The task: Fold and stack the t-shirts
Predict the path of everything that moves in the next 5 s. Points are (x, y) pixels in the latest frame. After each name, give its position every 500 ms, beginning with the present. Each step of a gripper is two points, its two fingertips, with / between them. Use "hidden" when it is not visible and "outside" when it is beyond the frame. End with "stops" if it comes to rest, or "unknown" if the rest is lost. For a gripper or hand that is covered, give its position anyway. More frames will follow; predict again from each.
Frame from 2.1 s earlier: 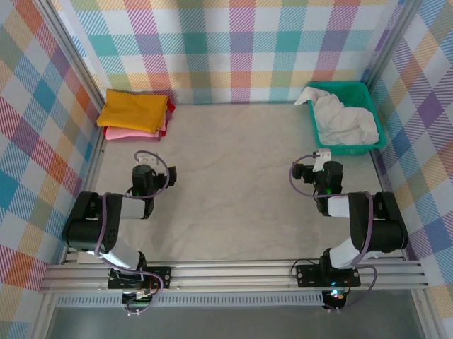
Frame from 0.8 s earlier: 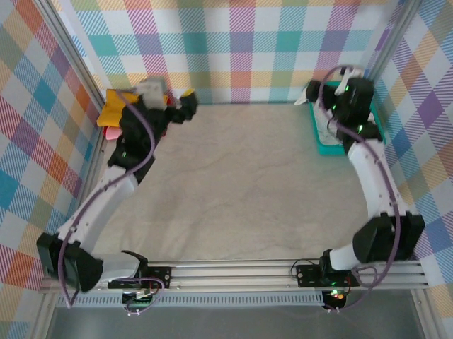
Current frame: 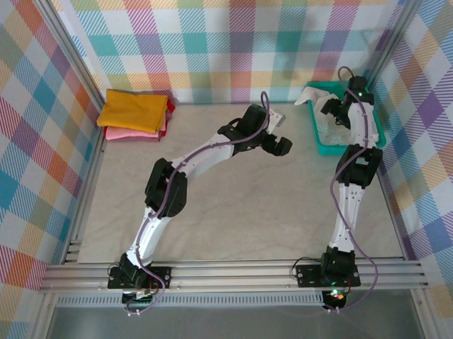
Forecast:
white t-shirt: (341, 121) (340, 119) (335, 108) (297, 100) (261, 143) (250, 168) (249, 169) (249, 168) (251, 165) (259, 160) (272, 167)
robot's left gripper: (270, 134)/(288, 145) (270, 135)/(289, 146) (259, 128)/(280, 138) (236, 110)/(261, 121) (217, 147)/(229, 152) (205, 168)/(219, 172) (191, 169)/(205, 168) (187, 168)/(200, 166) (198, 164)/(212, 163) (213, 162)/(213, 162) (176, 139)/(176, 139)
robot's right gripper: (327, 113)/(343, 123) (328, 117)/(329, 117) (336, 76)/(336, 76) (313, 31)/(314, 31) (257, 117)/(263, 118) (254, 146)/(266, 146) (225, 181)/(237, 176) (231, 185)/(232, 184) (250, 156)/(251, 155) (285, 147)/(285, 147) (301, 139)/(301, 139)

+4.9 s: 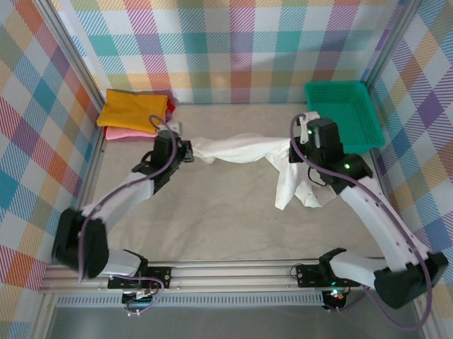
white t-shirt: (275, 164) (263, 177) (251, 191) (242, 201) (240, 201) (239, 201) (239, 201) (240, 201) (241, 200) (241, 200) (250, 197)
robot's left gripper: (186, 144)/(186, 144) (161, 137)/(161, 137) (149, 150)/(149, 150) (147, 170)/(158, 168) (160, 142)/(179, 140) (176, 160)/(194, 159) (186, 167)/(186, 167) (177, 154)/(185, 153) (179, 168)/(193, 166) (180, 168)/(180, 167) (185, 183)/(185, 183)
robot's right gripper: (296, 140)/(296, 140) (299, 138)/(299, 138) (260, 161)/(261, 160) (285, 152)/(297, 152) (288, 166)/(301, 170) (299, 177)/(312, 183) (299, 178)/(300, 178) (303, 167)/(308, 170) (301, 178)/(309, 183) (303, 170)/(304, 170) (312, 151)/(312, 151)

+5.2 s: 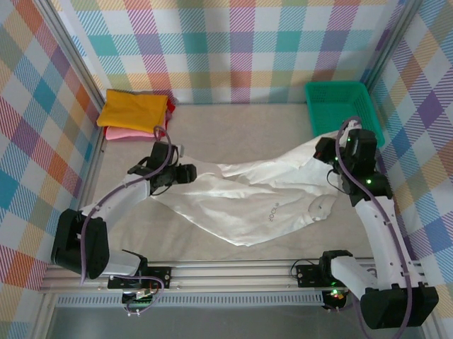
white t-shirt: (254, 195) (253, 195) (253, 195) (253, 196) (250, 192) (236, 182) (231, 179) stops
robot's left gripper: (180, 174)/(192, 173) (195, 138)/(213, 140) (191, 157)/(209, 160) (194, 161)/(194, 161) (171, 145)/(171, 145) (147, 128)/(148, 128) (161, 105)/(166, 105) (151, 123)/(165, 121) (176, 177)/(190, 177) stops
robot's right gripper: (321, 141)/(321, 142) (317, 142)/(317, 142) (317, 147)/(317, 147) (316, 147)/(317, 147) (321, 145)/(322, 145) (338, 139)/(338, 139) (303, 94)/(308, 96) (278, 96)/(286, 99) (273, 132)/(281, 134) (269, 127)/(276, 131) (270, 130)/(277, 133)

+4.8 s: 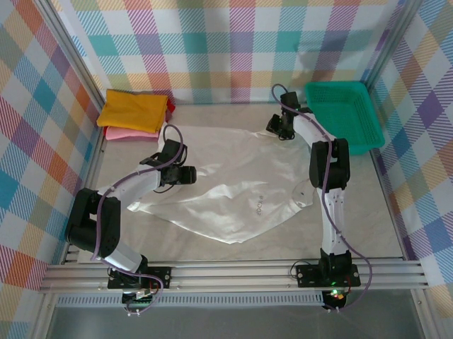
white t-shirt: (231, 177) (231, 177) (231, 177) (231, 177) (231, 177) (231, 177) (231, 177) (230, 176) (229, 174) (225, 171) (220, 167)
robot's left gripper: (177, 177)/(191, 176) (177, 177)/(191, 176) (177, 176)/(191, 176) (175, 176)/(189, 175) (177, 174)/(191, 174) (178, 174)/(193, 174) (178, 175)/(193, 175) (176, 174)/(191, 174) (170, 169)/(185, 169) (169, 177)/(181, 175) (165, 181)/(175, 177)
robot's right gripper: (270, 129)/(277, 133) (270, 132)/(274, 134) (273, 128)/(273, 128) (268, 107)/(268, 107) (272, 130)/(278, 134) (270, 130)/(277, 134) (272, 132)/(272, 132) (269, 117)/(269, 117) (258, 103)/(267, 109) (283, 146)/(283, 146) (280, 163)/(280, 163)

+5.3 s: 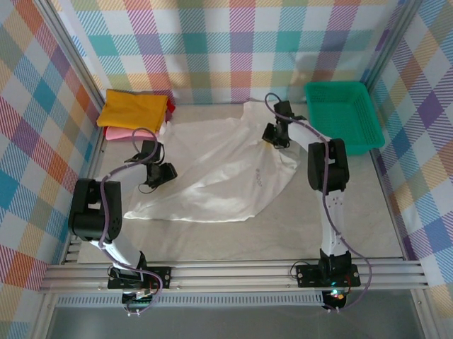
robot's left gripper: (160, 180)/(172, 175) (196, 170)/(210, 173) (196, 180)/(210, 184) (202, 178)/(215, 181) (209, 183)/(222, 188) (209, 183)/(222, 189) (213, 183)/(225, 189) (246, 201)/(255, 212) (259, 199)/(267, 209) (259, 197)/(259, 197) (238, 154)/(238, 155)
robot's right gripper: (269, 140)/(269, 140) (276, 148)/(285, 152) (278, 184)/(283, 189) (278, 186)/(279, 186) (276, 191)/(282, 195) (275, 191)/(280, 195) (277, 192)/(279, 194) (267, 177)/(269, 179) (283, 176)/(287, 180) (287, 179)/(292, 183) (277, 177)/(282, 180)

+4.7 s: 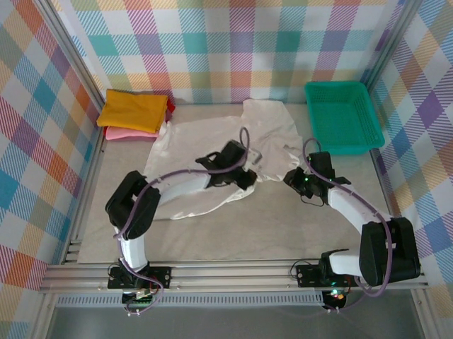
robot's left gripper: (253, 178)/(254, 179) (229, 151)/(230, 151) (200, 145)/(212, 146) (164, 179)/(180, 175) (163, 183)/(179, 179) (162, 182)/(178, 178) (164, 184)/(180, 181) stops
robot's right gripper: (286, 179)/(290, 183) (265, 178)/(270, 181) (242, 169)/(248, 172) (235, 169)/(240, 173) (241, 168)/(241, 168) (248, 173)/(250, 174) (244, 177)/(249, 180) (238, 181)/(244, 185) (234, 183)/(238, 187) (234, 180)/(239, 185) (234, 175)/(237, 177)

